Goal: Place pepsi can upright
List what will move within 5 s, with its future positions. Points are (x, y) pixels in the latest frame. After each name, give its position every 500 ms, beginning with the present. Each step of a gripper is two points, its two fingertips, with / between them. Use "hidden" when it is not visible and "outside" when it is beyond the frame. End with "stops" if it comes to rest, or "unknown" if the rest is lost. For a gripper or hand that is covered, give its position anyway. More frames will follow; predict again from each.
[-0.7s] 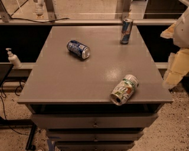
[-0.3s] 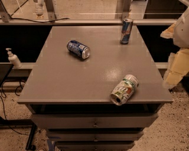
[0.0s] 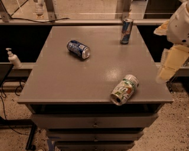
blue pepsi can: (78, 50) (78, 50) (78, 50) (78, 50) (78, 50) (78, 50) (78, 50) (78, 50) (80, 45) (82, 37) (81, 26)
robot gripper with yellow fingers: (160, 81)/(155, 32) (134, 69)/(132, 28) (112, 63)/(112, 28) (91, 60)/(94, 28) (71, 58)/(76, 29) (67, 60)/(73, 32) (68, 61)/(76, 37) (70, 60)/(78, 42) (73, 51)/(80, 38) (74, 42)/(80, 30) (73, 30)/(77, 19)

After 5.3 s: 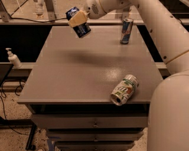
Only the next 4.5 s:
blue pepsi can: (78, 22) (76, 21) (76, 22) (77, 29) (76, 34) (75, 39) (74, 42) stops
robot gripper with yellow fingers: (70, 24)/(74, 16) (67, 23)/(73, 14) (67, 23)/(73, 14) (68, 29)/(74, 20) (68, 35)/(74, 25) (68, 40)/(73, 30) (67, 43)/(73, 32) (68, 44)/(73, 33) (69, 44)/(74, 33) (67, 46)/(74, 34)

